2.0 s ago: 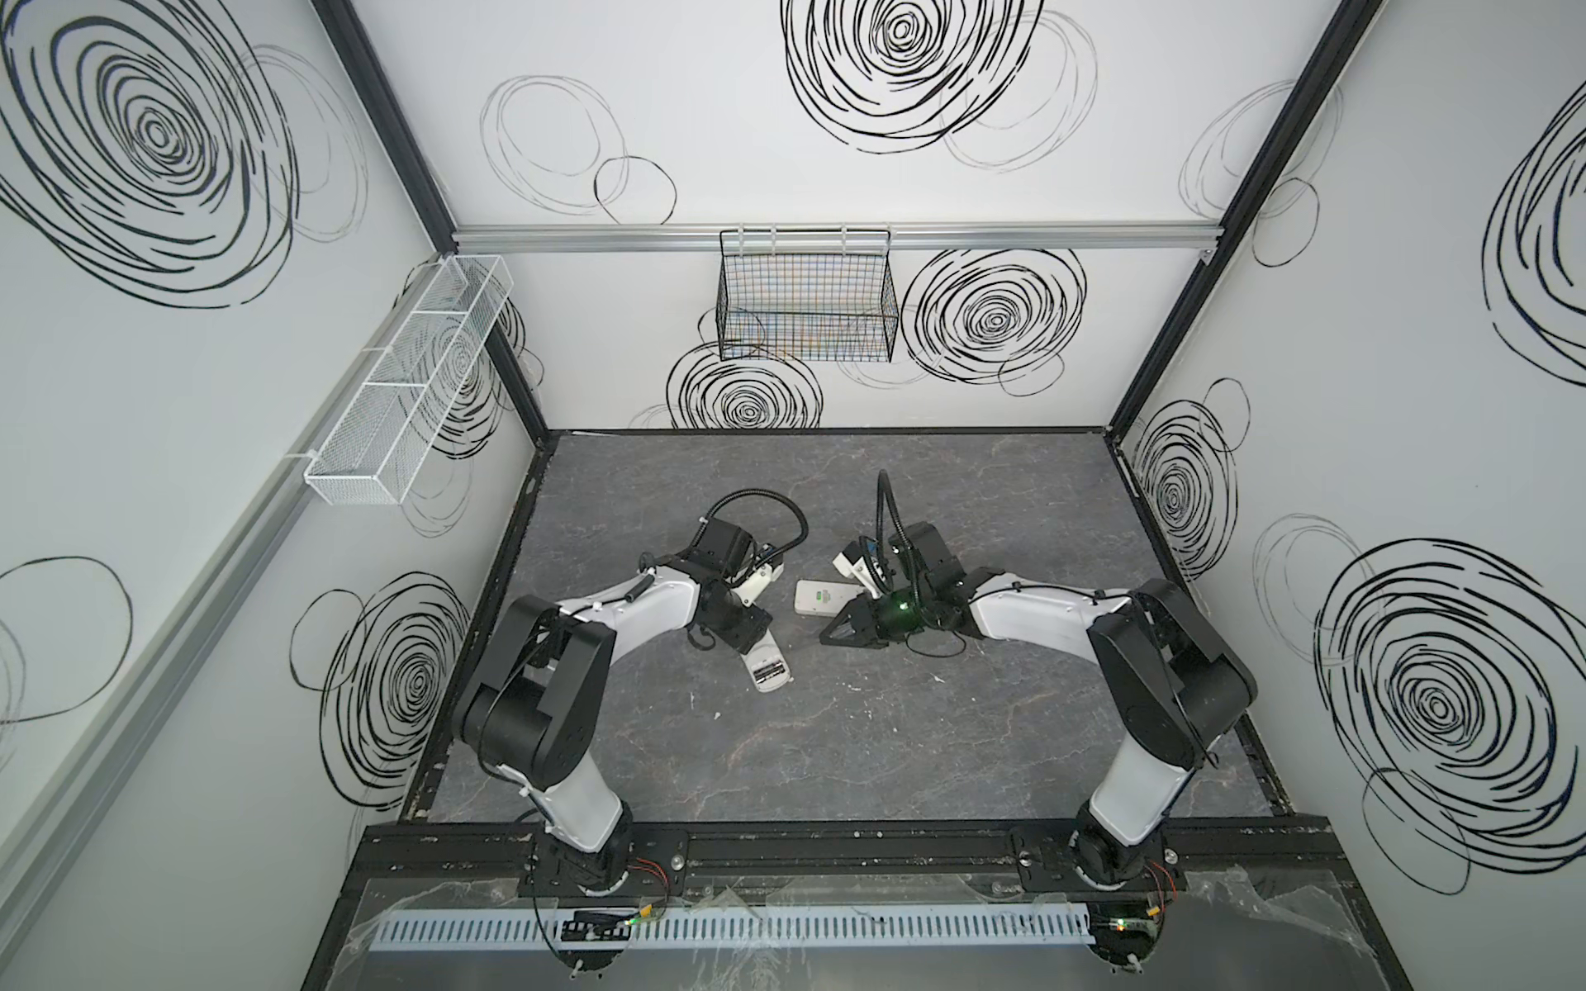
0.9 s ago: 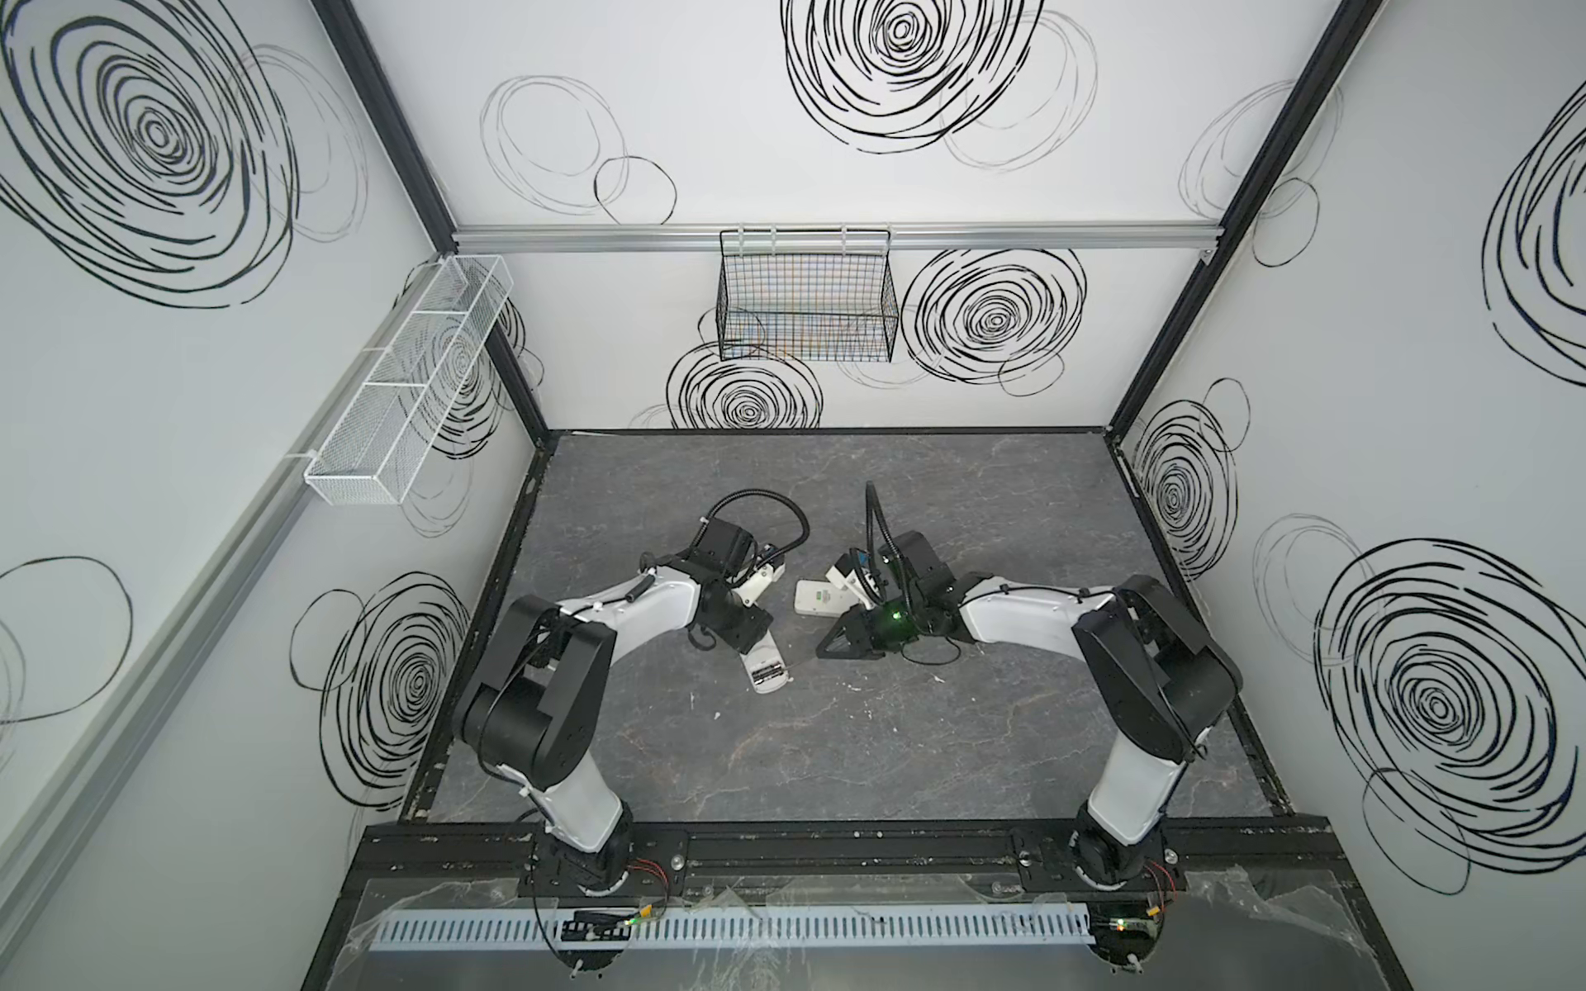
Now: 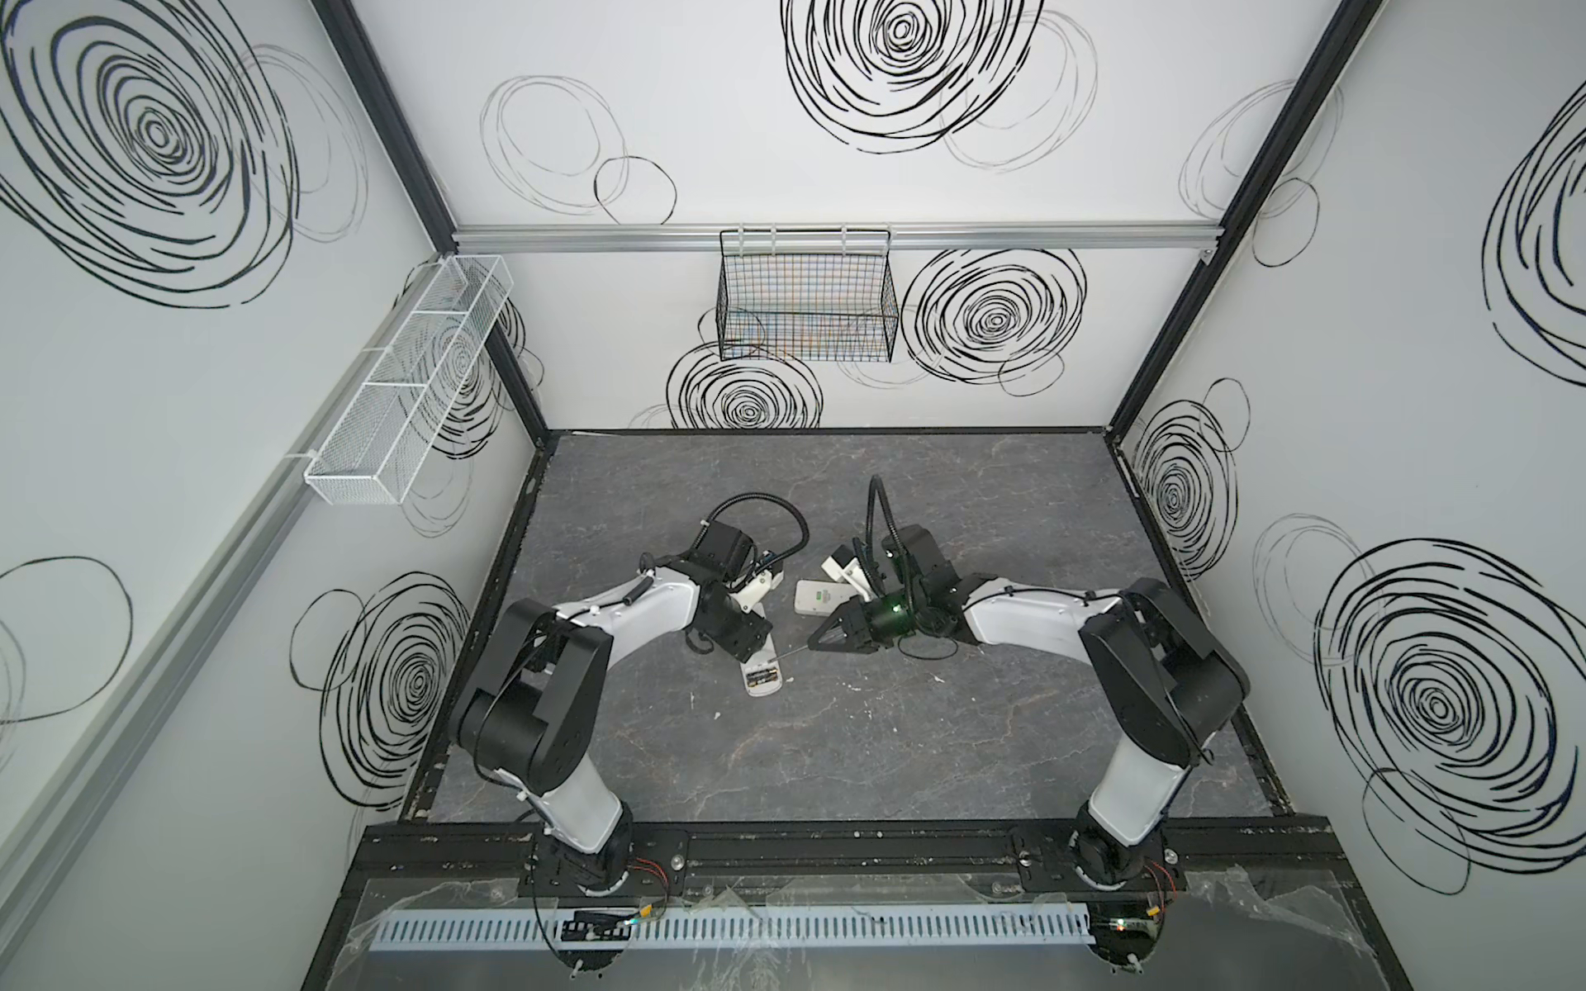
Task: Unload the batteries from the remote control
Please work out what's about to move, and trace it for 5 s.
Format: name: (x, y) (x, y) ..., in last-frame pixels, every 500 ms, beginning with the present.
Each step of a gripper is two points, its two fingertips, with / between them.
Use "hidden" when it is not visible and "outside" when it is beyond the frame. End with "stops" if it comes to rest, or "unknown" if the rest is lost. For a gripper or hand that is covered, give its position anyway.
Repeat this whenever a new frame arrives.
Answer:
white remote control: (758, 654) (758, 654) (758, 654) (758, 654) (754, 655) (751, 657) (762, 642) (778, 633) (781, 621) (779, 612) (741, 602)
black battery: (761, 671) hidden hidden (761, 671) (754, 673) (748, 674) (759, 661) (774, 653) (776, 644) (774, 638) (741, 627)
clear-handled screwdriver: (808, 647) (847, 629) (865, 637) (882, 644) (884, 644) (885, 644) (887, 642) (887, 642) (881, 641) (860, 635) (868, 631)
robot's left gripper: (733, 622)/(762, 646) (748, 633)/(781, 667) (721, 623)/(775, 634) (723, 619)/(771, 623) (737, 631)/(772, 632) (739, 631)/(773, 632) (748, 623)/(780, 617) (774, 628)/(791, 608) (779, 616)/(786, 593) (780, 614)/(789, 590) (731, 577)/(756, 565)
robot's right gripper: (811, 643)/(815, 644) (849, 637)/(854, 637) (874, 640)/(880, 641) (883, 642)/(888, 643) (884, 642)/(890, 643) (886, 640)/(891, 641) (888, 639)/(894, 640) (889, 639)/(895, 640) (889, 637)/(895, 638) (857, 627)/(862, 627) (874, 629)/(880, 630)

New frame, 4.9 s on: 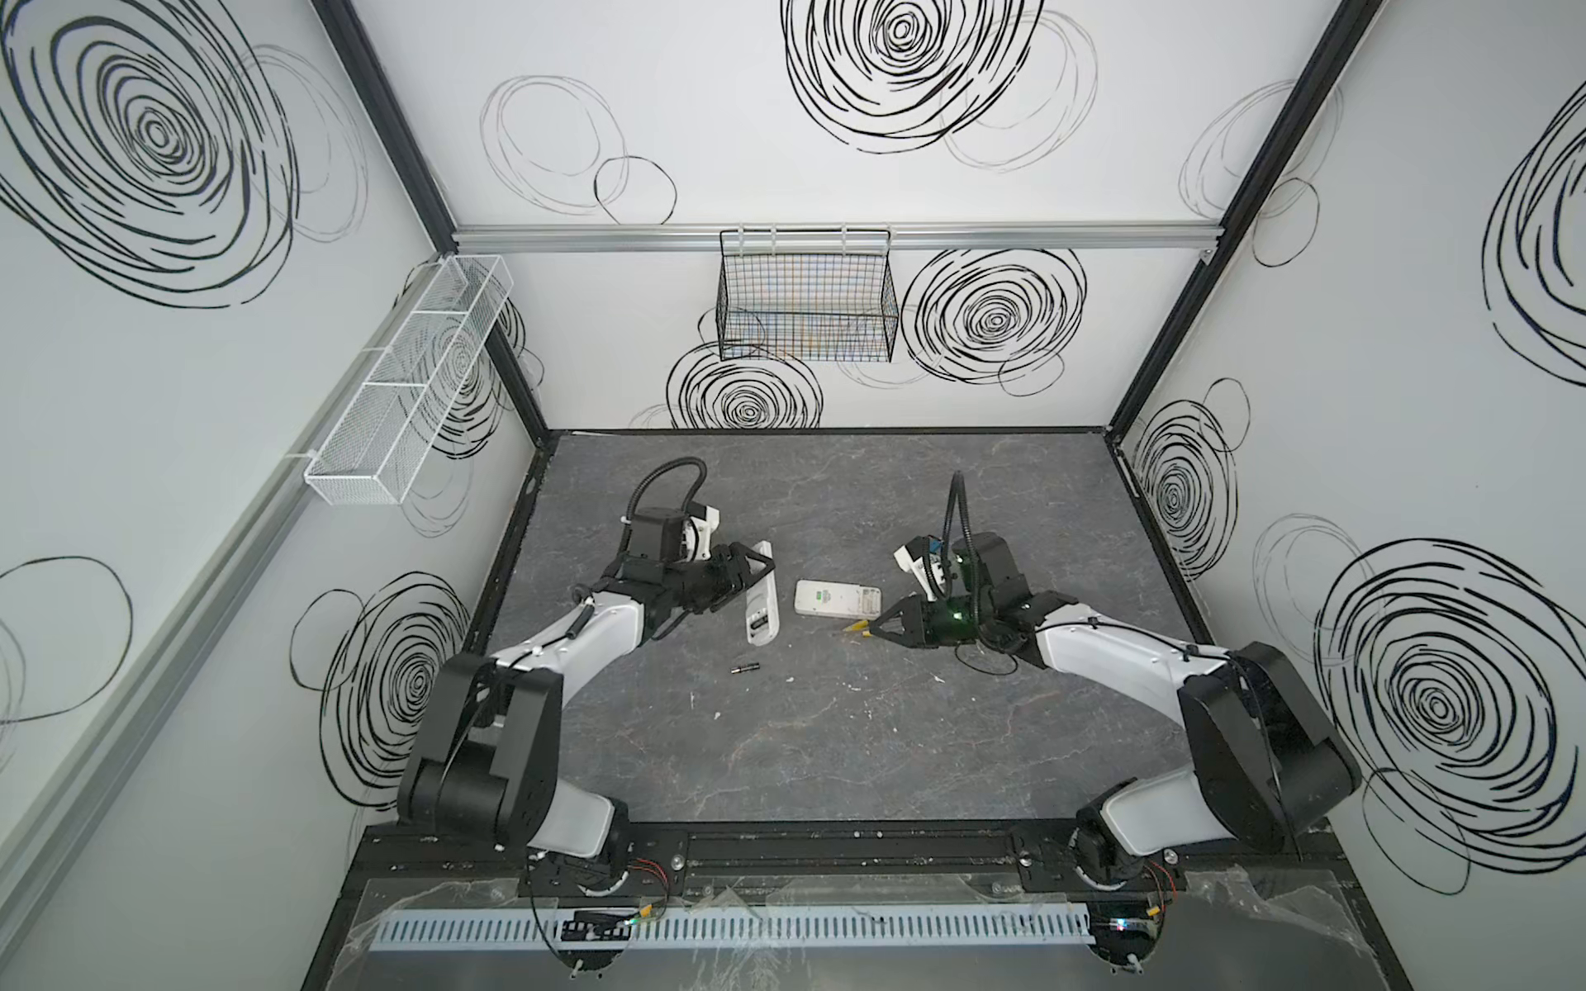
white remote control: (761, 595) (664, 629) (674, 627) (698, 595) (706, 586) stops
black battery: (758, 622) (674, 647) (689, 642) (715, 610) (725, 599) (729, 597) (732, 586) stops
clear-handled screwdriver: (870, 629) (860, 639) (823, 647) (802, 637) (772, 622) (741, 607) (769, 589) (773, 570) stops
robot's left gripper: (751, 580)/(771, 565) (648, 617)/(675, 598) (653, 625)/(676, 599) (682, 589)/(705, 562) (653, 599)/(681, 553) (643, 534)/(681, 503) (653, 569)/(698, 545) (658, 586)/(694, 566) (664, 587)/(690, 573) stops
robot's right gripper: (871, 629)/(877, 629) (861, 639)/(867, 638) (822, 647)/(828, 645) (806, 638)/(812, 636) (754, 614)/(760, 612) (739, 606)/(747, 604) (769, 593)/(776, 592) (782, 557)/(788, 557) (772, 571)/(778, 573) stops

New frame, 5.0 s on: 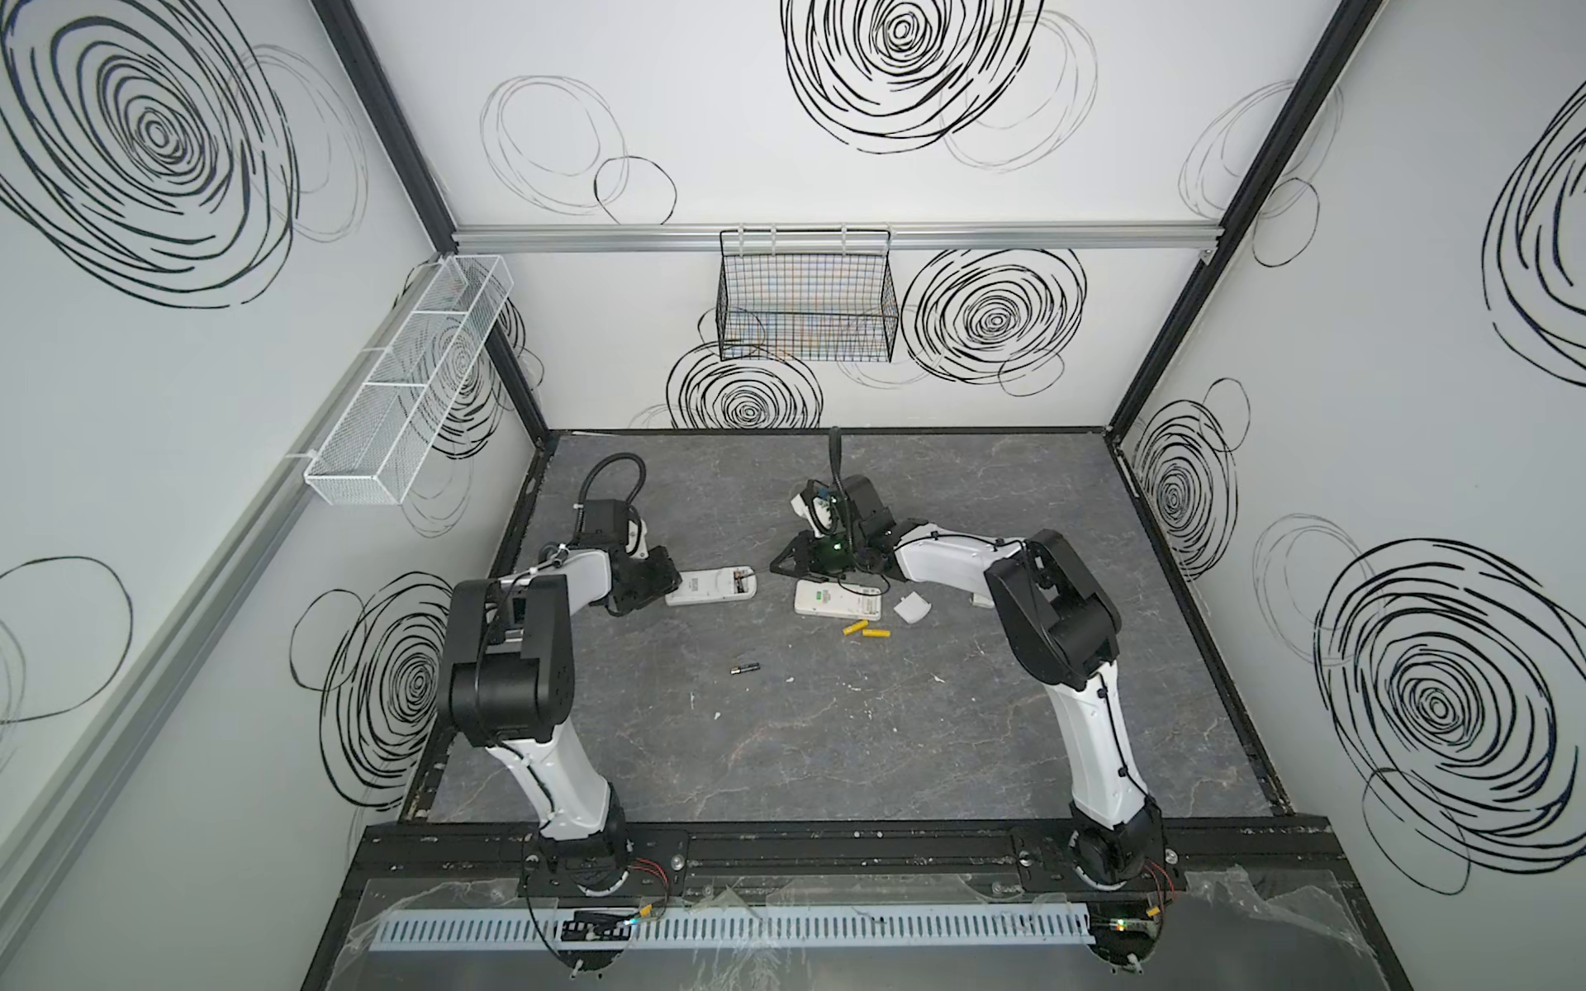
black battery: (738, 582) (737, 583) (727, 586) (714, 588) (704, 574) (734, 549) (759, 525) stops
clear-handled screwdriver: (768, 567) (766, 564) (766, 578) (767, 589) (788, 582) (839, 575) (877, 601) (901, 605) (909, 605) (930, 593) (934, 646)
robot's left gripper: (667, 587)/(682, 579) (667, 585)/(680, 579) (666, 581)/(677, 575) (673, 582)/(684, 577) (674, 586)/(691, 578) (674, 552)/(703, 540) (742, 494)/(766, 490) (787, 493)/(807, 494) (768, 490)/(788, 490) (761, 493)/(788, 494) (689, 413)/(741, 410)
robot's right gripper: (771, 568)/(777, 570) (767, 565)/(774, 566) (769, 570)/(775, 573) (768, 591)/(772, 594) (784, 567)/(788, 571) (840, 574)/(844, 576) (880, 606)/(884, 608) (907, 606)/(911, 609) (909, 607)/(913, 610) (928, 596)/(932, 599) (946, 643)/(951, 645)

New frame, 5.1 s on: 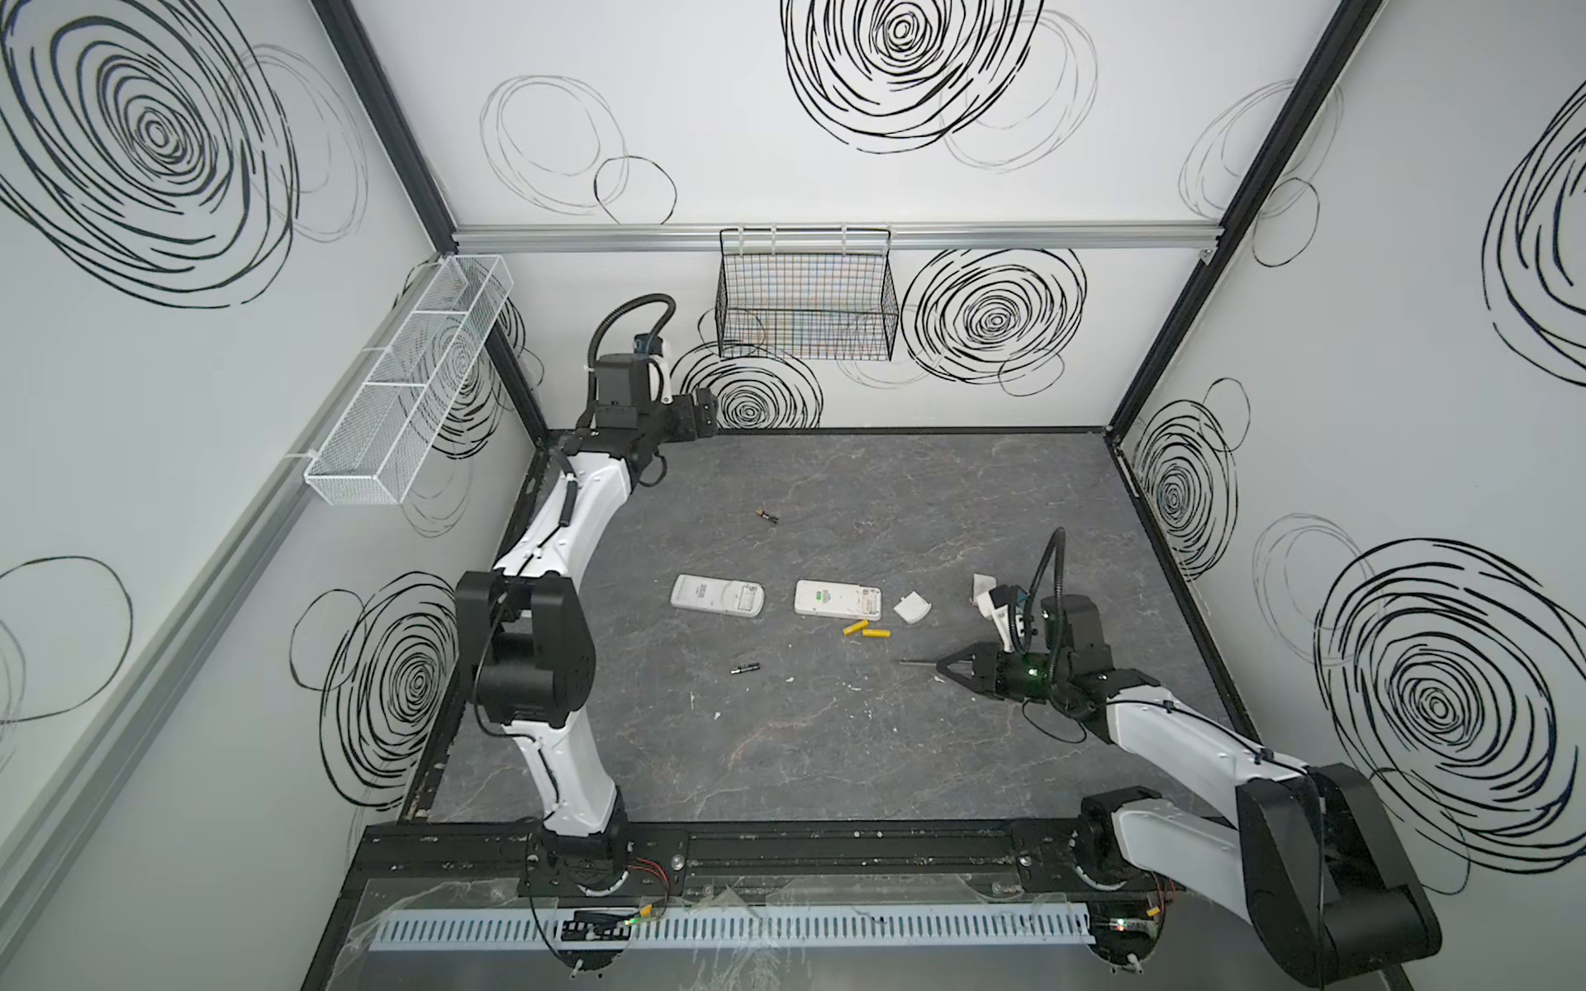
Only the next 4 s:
clear-handled screwdriver: (934, 661) (927, 681) (944, 671) (954, 666) (974, 660) (994, 644) (988, 633) stops
robot's left gripper: (664, 407)/(717, 403) (606, 494)/(661, 488) (615, 555)/(669, 556) (629, 553)/(683, 560) (644, 560)/(700, 572) (624, 562)/(683, 566) stops
robot's right gripper: (937, 667)/(943, 669) (928, 684)/(934, 686) (945, 666)/(967, 674) (945, 650)/(989, 666) (965, 635)/(1016, 650) (984, 607)/(1040, 622) (992, 577)/(1054, 582) (1047, 562)/(1113, 576) (1043, 569)/(1107, 582)

